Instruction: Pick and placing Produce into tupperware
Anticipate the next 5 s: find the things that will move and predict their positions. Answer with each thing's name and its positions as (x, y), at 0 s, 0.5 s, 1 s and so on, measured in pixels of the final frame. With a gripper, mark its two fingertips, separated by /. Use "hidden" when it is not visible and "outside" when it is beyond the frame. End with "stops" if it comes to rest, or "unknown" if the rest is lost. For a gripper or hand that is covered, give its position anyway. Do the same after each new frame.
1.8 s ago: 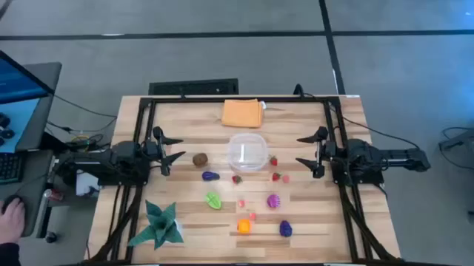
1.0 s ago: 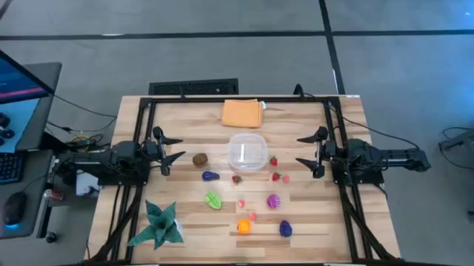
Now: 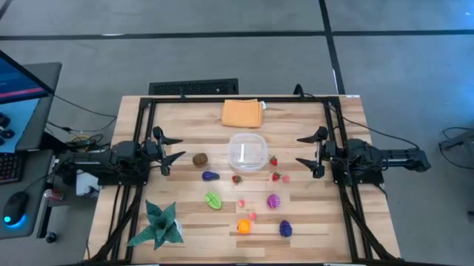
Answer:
robot's left gripper: (184, 142)/(186, 152) (184, 143)/(185, 152) (183, 140)/(183, 146) (182, 138)/(183, 140) (181, 135)/(183, 140) (183, 137)/(187, 146) (191, 129)/(194, 138) (191, 129)/(194, 138) (194, 149)/(196, 157) (196, 149)/(198, 157) (199, 148)/(202, 159)
robot's right gripper: (296, 158)/(297, 139) (296, 158)/(297, 139) (295, 157)/(298, 138) (295, 157)/(298, 138) (301, 146)/(296, 144) stops

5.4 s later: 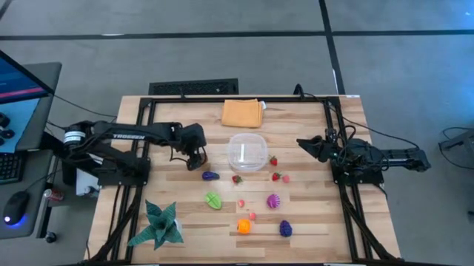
brown kiwi: (200, 160) (200, 160) (200, 160) (200, 160) (200, 160) (200, 160) (200, 160) (217, 148) (234, 140) (242, 140) (244, 139)
robot's left gripper: (199, 150)/(202, 160) (200, 152)/(203, 162) (200, 153)/(202, 163) (199, 156)/(201, 166) (200, 156)/(202, 165) (200, 156)/(202, 165) (202, 156)/(204, 165) (221, 144)/(222, 154) (238, 136)/(239, 146) (245, 135)/(247, 145) (245, 135)/(246, 145)

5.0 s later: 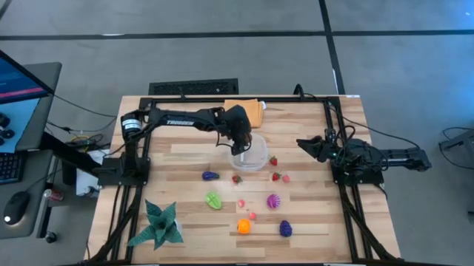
robot's left gripper: (245, 135)/(246, 145) (243, 134)/(244, 144) (243, 134)/(244, 144) (243, 137)/(243, 147) (245, 136)/(246, 146) (241, 141)/(240, 152) (239, 144)/(238, 154) (241, 143)/(239, 154) (242, 142)/(240, 155) (235, 139)/(234, 151) (224, 128)/(224, 142)
robot's right gripper: (298, 144)/(297, 140) (298, 144)/(296, 140) (298, 144)/(296, 140) (298, 144)/(296, 140) (298, 144)/(296, 140) (298, 144)/(296, 140) (298, 144)/(296, 140) (298, 144)/(296, 140) (298, 144)/(296, 140) (298, 149)/(295, 144) (296, 153)/(295, 148)

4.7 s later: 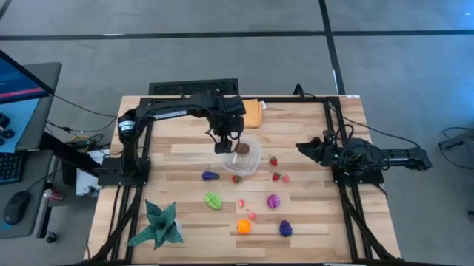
robot's left gripper: (230, 136)/(229, 149) (220, 124)/(221, 139) (199, 132)/(203, 145) (193, 147)/(197, 156) stops
robot's right gripper: (299, 149)/(296, 144) (294, 156)/(294, 151) (292, 159)/(293, 153) (286, 159)/(292, 148) (277, 165)/(283, 153) (272, 168)/(278, 157) (271, 165)/(277, 156) (270, 166)/(276, 157) (271, 164)/(275, 158) (268, 165)/(272, 159) (267, 160)/(271, 154)

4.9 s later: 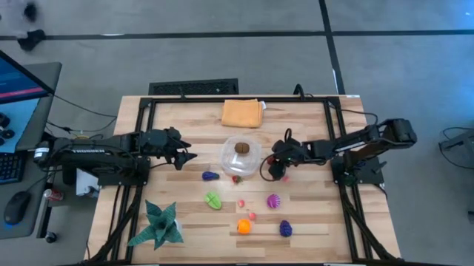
red strawberry: (271, 160) (268, 151) (256, 156) (247, 157) (246, 162) (248, 166) stops
robot's left gripper: (192, 146)/(197, 155) (192, 146)/(197, 155) (192, 145)/(197, 154) (192, 145)/(197, 154) (192, 144)/(197, 153) (194, 143)/(199, 153) (202, 151)/(204, 164) (207, 162)/(207, 175) (209, 168)/(208, 182) stops
robot's right gripper: (267, 162)/(271, 156) (265, 154)/(269, 148) (256, 159)/(258, 153) (245, 160)/(247, 153) (248, 159)/(251, 151) (260, 158)/(263, 147) (279, 146)/(283, 136) (292, 138)/(297, 129) (298, 135)/(303, 127) stops

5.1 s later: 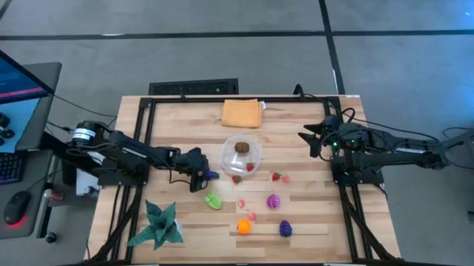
purple eggplant: (210, 175) (210, 175) (210, 174) (210, 174) (211, 174) (216, 173) (221, 171) (227, 162) (231, 151) (234, 153) (236, 154)
robot's left gripper: (209, 170)/(210, 179) (209, 170)/(209, 178) (211, 169)/(211, 177) (211, 169)/(211, 177) (209, 170)/(210, 176) (213, 169)/(214, 175) (221, 169)/(221, 176) (227, 156)/(227, 163) (232, 146)/(232, 153) (236, 150)/(236, 156) (234, 149)/(234, 156)

